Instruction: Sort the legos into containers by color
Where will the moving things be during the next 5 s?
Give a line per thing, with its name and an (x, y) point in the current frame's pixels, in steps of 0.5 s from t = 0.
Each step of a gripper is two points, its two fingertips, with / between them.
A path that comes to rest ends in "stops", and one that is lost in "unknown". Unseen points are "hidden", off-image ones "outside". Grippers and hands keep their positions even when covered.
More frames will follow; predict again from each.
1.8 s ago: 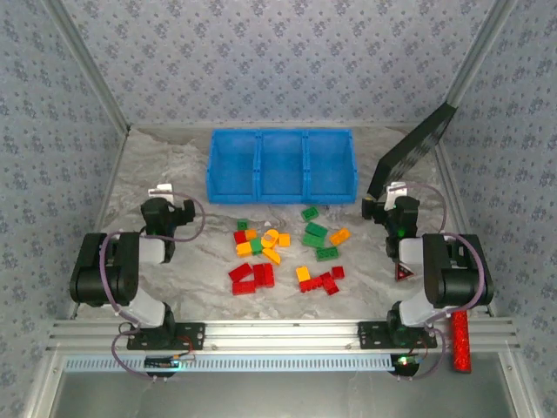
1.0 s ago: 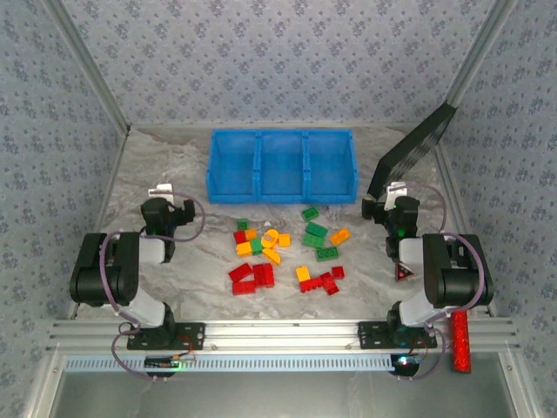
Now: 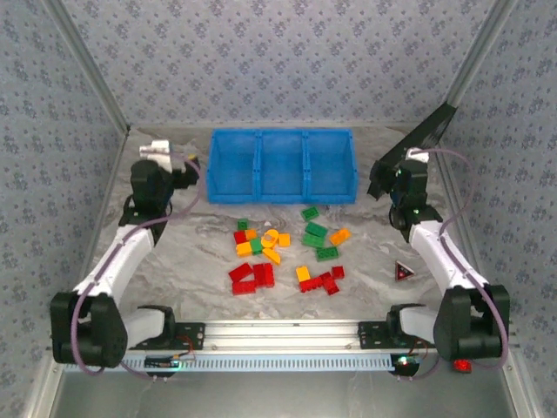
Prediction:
long orange brick: (339, 236) (339, 236) (339, 238) (339, 240) (338, 236) (332, 204) (326, 172) (328, 177) (330, 182) hidden hidden
robot's left gripper: (158, 160)/(190, 159) (174, 158)/(207, 162) (178, 170)/(211, 178) (177, 170)/(210, 178) (175, 170)/(208, 178) (174, 170)/(207, 178) (176, 172)/(209, 180) (178, 170)/(211, 179) (170, 165)/(205, 175) (161, 162)/(197, 170) (164, 166)/(199, 175)
robot's right gripper: (381, 165)/(408, 175) (350, 206)/(366, 224) (341, 222)/(355, 241) (341, 234)/(350, 244) (342, 228)/(350, 233) (339, 167)/(348, 167) (325, 164)/(333, 163) (323, 174)/(336, 172) (322, 163)/(341, 160) (307, 215)/(326, 207) (313, 263)/(335, 252)

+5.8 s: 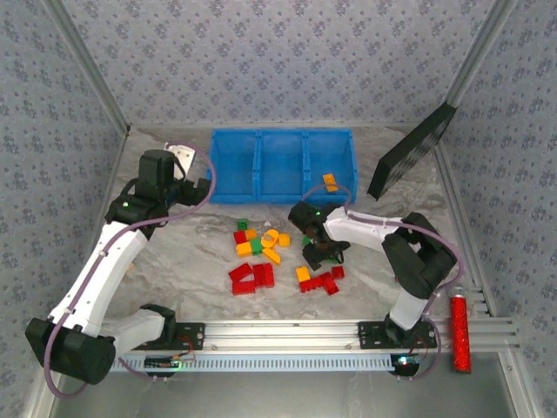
long green brick: (327, 255) (327, 259) (320, 236) (292, 177) (284, 172) stops
small yellow brick: (303, 273) (303, 273) (303, 273) (303, 273) (303, 273) hidden hidden hidden hidden (292, 262) (292, 263)
robot's left gripper: (167, 171)/(202, 181) (167, 171)/(202, 182) (167, 172)/(201, 182) (165, 192)/(200, 195) (219, 246)/(249, 255) (276, 256)/(299, 278) (310, 266)/(320, 292) (312, 271)/(317, 292) (311, 281)/(313, 289) (307, 252)/(311, 258) (268, 179)/(274, 183)
robot's right gripper: (319, 262)/(338, 249) (320, 262)/(329, 257) (313, 233)/(321, 230) (284, 170)/(292, 167) (279, 170)/(286, 168) (273, 169)/(286, 165) (288, 156)/(302, 152) (314, 167)/(331, 164) (329, 167)/(346, 165) (346, 180)/(364, 180) (317, 227)/(336, 225)

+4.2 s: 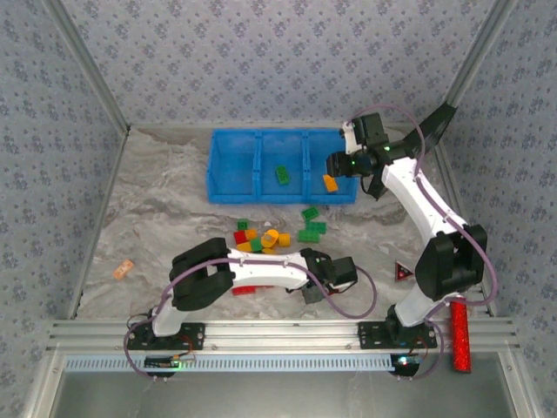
long red brick: hidden hidden hidden (233, 173) (240, 179) (244, 182) stops
small yellow brick: hidden (292, 262) (292, 263) (291, 264) (290, 266) (293, 266) (297, 264) (300, 263) hidden hidden (328, 160)
robot's left gripper: (311, 280)/(313, 287) (302, 224)/(306, 230) (234, 161)/(241, 163) (233, 170)/(240, 171) (241, 178)/(247, 179) (241, 181)/(249, 182) (239, 180)/(252, 181) (238, 150)/(252, 152) (225, 136)/(244, 139) (196, 178)/(220, 184) (190, 210)/(218, 216)
robot's right gripper: (332, 167)/(349, 165) (342, 201)/(360, 201) (299, 241)/(318, 237) (281, 262)/(299, 254) (285, 267)/(302, 258) (287, 265)/(304, 256) (290, 265)/(301, 260) (302, 247)/(311, 244) (336, 183)/(345, 183) (328, 166)/(336, 166) (325, 158)/(333, 158)

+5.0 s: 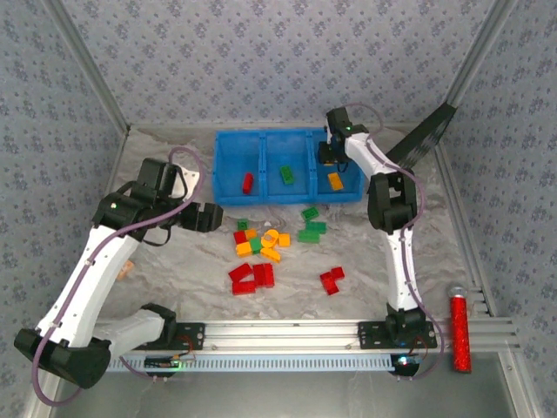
yellow ring-shaped brick: (270, 238) (270, 238) (270, 238) (270, 238) (268, 237) (266, 236) (262, 235) stops
robot's left gripper: (190, 210)/(218, 216) (189, 201)/(220, 209) (183, 194)/(215, 205) (178, 195)/(211, 206) (175, 194)/(208, 206) (176, 194)/(209, 206) (179, 195)/(212, 206) (182, 194)/(214, 205) stops
robot's right gripper: (325, 159)/(333, 159) (324, 161)/(337, 160) (303, 179)/(328, 177) (275, 241)/(295, 234) (275, 245)/(290, 239) (282, 238)/(296, 233) (275, 234)/(292, 229) (271, 232)/(286, 226) (275, 233)/(287, 226) (277, 234)/(287, 227) (282, 234)/(289, 229)

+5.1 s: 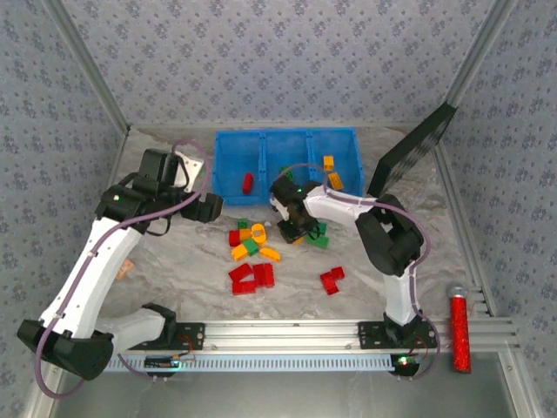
small yellow brick: (296, 238) hidden hidden hidden (331, 170) stops
robot's left gripper: (184, 194)/(216, 204) (195, 218)/(226, 222) (209, 234)/(235, 235) (212, 234)/(236, 236) (219, 231)/(242, 232) (220, 236)/(240, 237) (225, 237)/(234, 238) (226, 195)/(235, 195) (234, 169)/(243, 170) (237, 170)/(246, 171) (236, 169)/(250, 171)
robot's right gripper: (291, 237)/(298, 233) (331, 188)/(339, 187) (339, 157)/(347, 156) (329, 163)/(336, 162) (325, 170)/(335, 168) (323, 167)/(337, 165) (324, 156)/(342, 153) (335, 194)/(356, 193) (337, 240)/(357, 241) (330, 269)/(350, 271) (332, 271)/(347, 273)

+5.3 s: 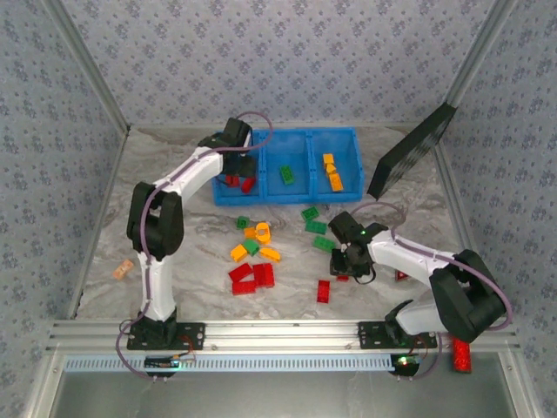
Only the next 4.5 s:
small red brick: (342, 275) (313, 213) hidden hidden hidden hidden (237, 191) stops
long red brick: (323, 291) (323, 291) (323, 291) (323, 291) (323, 291) (323, 291) (323, 291) (316, 288) (307, 285) (298, 282)
robot's left gripper: (234, 169)/(249, 171) (215, 168)/(233, 170) (174, 197)/(199, 199) (167, 227)/(191, 226) (178, 238)/(201, 237) (218, 239)/(242, 244) (296, 266)/(318, 273) (314, 285)/(336, 292) (314, 289)/(326, 292) (294, 276)/(303, 279)
robot's right gripper: (336, 272)/(346, 273) (309, 211)/(317, 210) (241, 160)/(249, 157) (238, 184)/(244, 179) (235, 187)/(244, 177) (232, 166)/(242, 155) (311, 152)/(329, 144) (354, 190)/(378, 189) (357, 193)/(381, 193) (339, 214)/(361, 215)

